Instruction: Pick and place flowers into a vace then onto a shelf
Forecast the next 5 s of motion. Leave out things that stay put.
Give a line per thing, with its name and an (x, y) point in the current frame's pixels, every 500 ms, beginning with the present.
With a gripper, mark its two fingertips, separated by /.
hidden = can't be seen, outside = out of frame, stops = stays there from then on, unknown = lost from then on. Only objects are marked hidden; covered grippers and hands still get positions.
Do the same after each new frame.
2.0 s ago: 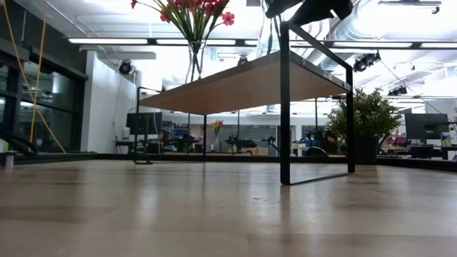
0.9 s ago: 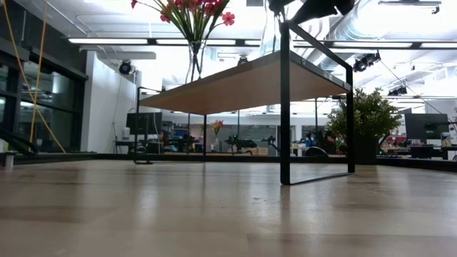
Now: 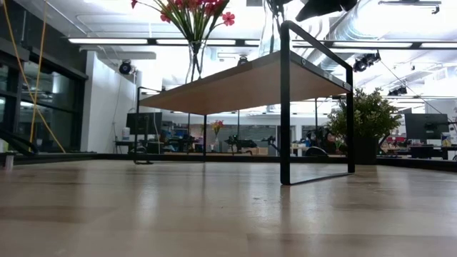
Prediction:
robot's left gripper: outside outside outside outside outside outside outside outside outside (80, 10)/outside (82, 15)/outside
robot's right gripper: (278, 5)/(293, 22) outside/(298, 18) (287, 10)/(303, 28) (289, 5)/(304, 24) outside/(307, 20) outside/(315, 8) outside outside outside outside outside/(385, 6)

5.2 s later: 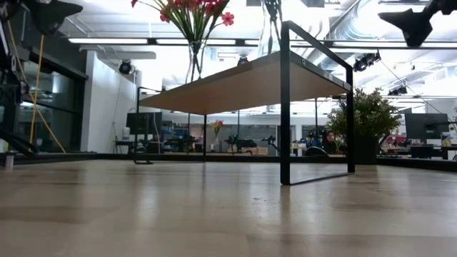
robot's left gripper: (84, 10)/outside outside outside outside (117, 12)/outside (105, 11)/outside (104, 14)/outside (103, 30)/outside (107, 50)/(69, 18) (106, 55)/(66, 26) (107, 72)/(74, 51)
robot's right gripper: outside/(377, 13) outside/(372, 15) outside/(371, 15) outside/(364, 16) outside/(368, 14) outside/(375, 13) outside/(369, 21) outside/(369, 30) outside/(369, 27) outside/(368, 30) (399, 8)/(365, 49)

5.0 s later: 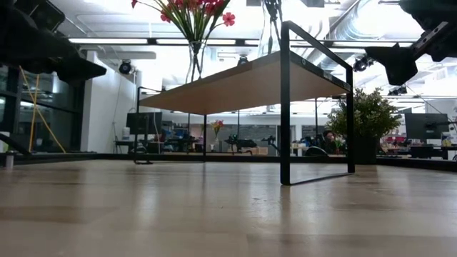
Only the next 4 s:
robot's left gripper: (107, 72)/(74, 51) (111, 78)/(83, 57) (115, 67)/(89, 45) stops
robot's right gripper: (399, 8)/(365, 49) (409, 18)/(369, 56) (416, 11)/(371, 51) (406, 20)/(366, 57) (390, 27)/(361, 62) stops

